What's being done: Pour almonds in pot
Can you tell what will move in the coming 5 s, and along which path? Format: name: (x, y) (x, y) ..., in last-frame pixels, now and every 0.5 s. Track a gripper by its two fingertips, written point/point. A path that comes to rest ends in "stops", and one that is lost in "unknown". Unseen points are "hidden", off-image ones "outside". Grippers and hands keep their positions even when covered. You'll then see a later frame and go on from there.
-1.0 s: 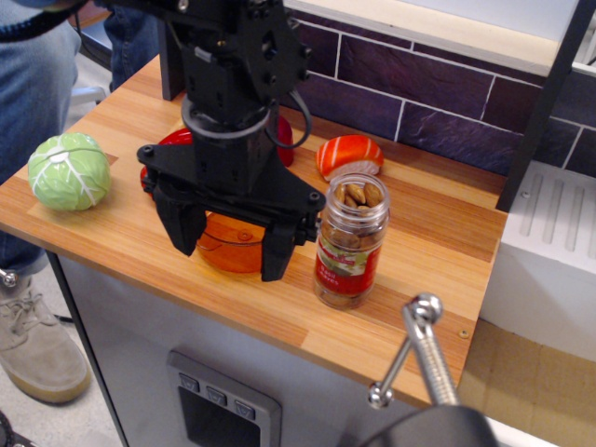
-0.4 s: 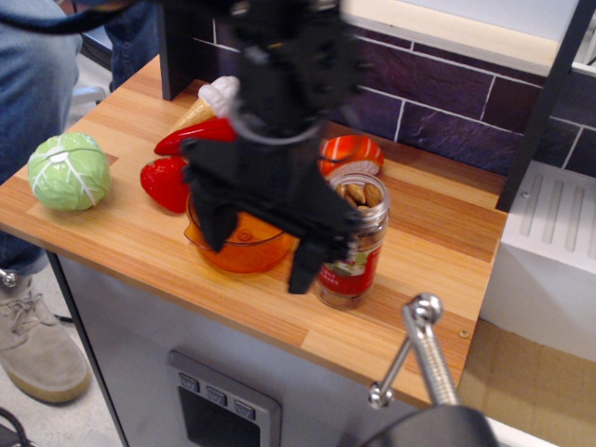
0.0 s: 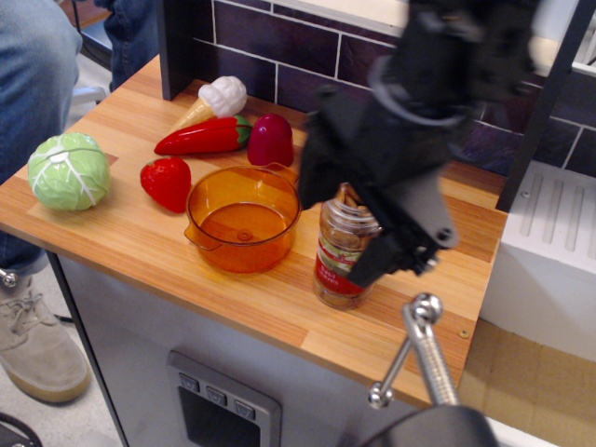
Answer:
clear jar with red label: (350, 242) (350, 242) (350, 242) (335, 240) (311, 237) (308, 226) (306, 214) (306, 181) (317, 160) (307, 148) (311, 152)
transparent orange pot: (243, 219) (243, 219) (243, 219) (243, 219) (243, 219) (239, 215) (237, 214) (233, 213) (225, 210) stops
black robot gripper: (305, 205)/(356, 282) (413, 199)/(419, 279) (416, 228)/(413, 290) (366, 218)/(358, 275) (321, 202)/(307, 258) (309, 197)/(294, 249) (299, 193)/(286, 244) (304, 171)/(295, 213) (318, 156)/(314, 192) (316, 150)/(311, 184) (325, 156)/(322, 189)

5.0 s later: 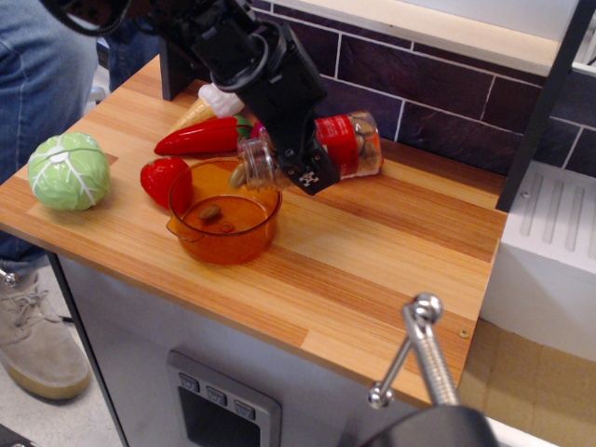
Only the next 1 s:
clear jar with red label: (311, 152) (311, 139) (311, 118)
black robot gripper: (325, 156)/(322, 189) (332, 144)/(330, 175) (337, 121)/(335, 152)

